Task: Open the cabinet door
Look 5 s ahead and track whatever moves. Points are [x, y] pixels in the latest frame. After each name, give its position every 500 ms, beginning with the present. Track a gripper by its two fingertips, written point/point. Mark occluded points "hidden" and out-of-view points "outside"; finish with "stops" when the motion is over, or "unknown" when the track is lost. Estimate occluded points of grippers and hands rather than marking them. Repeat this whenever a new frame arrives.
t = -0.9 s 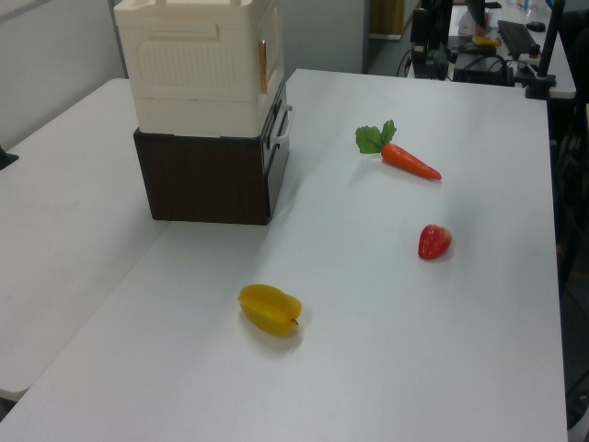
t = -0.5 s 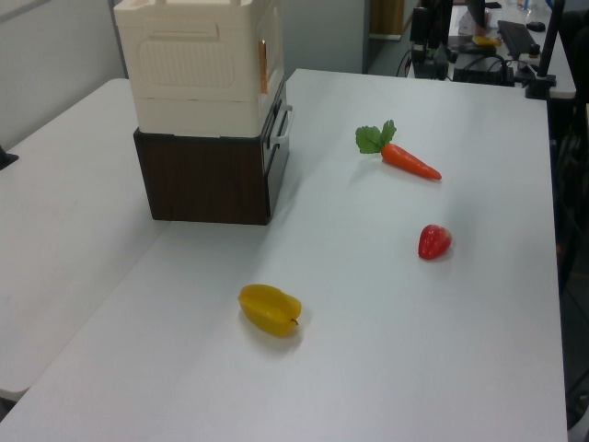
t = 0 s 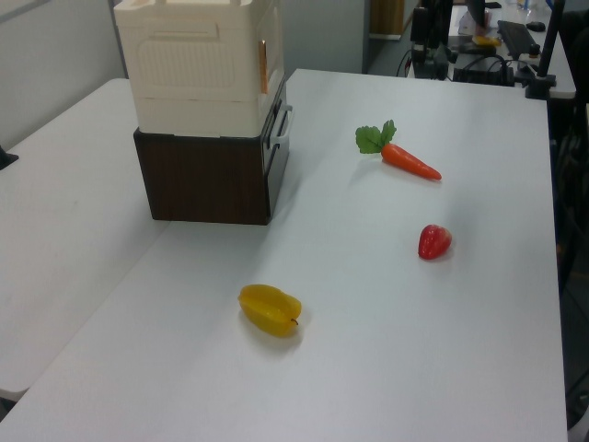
gripper: [435, 50]/[422, 63] [435, 49]/[423, 63] [432, 47]/[419, 60] [424, 43]/[411, 56] [401, 36]/[387, 47] [369, 31]/[353, 41] [336, 31]/[321, 41] [301, 50]/[286, 61] [280, 53]/[265, 64] [269, 67]/[260, 75] [267, 68]/[265, 71]

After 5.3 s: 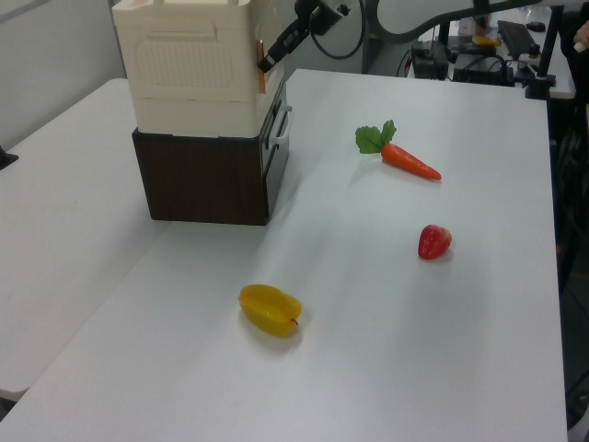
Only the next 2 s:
cream cabinet door with copper handle: [268, 49] [277, 49] [300, 46] [328, 38] [336, 31]
gripper: [267, 68]/[265, 70] [285, 67]/[283, 70] [333, 62]/[331, 66] [399, 44]/[396, 56] [446, 37]/[439, 48]

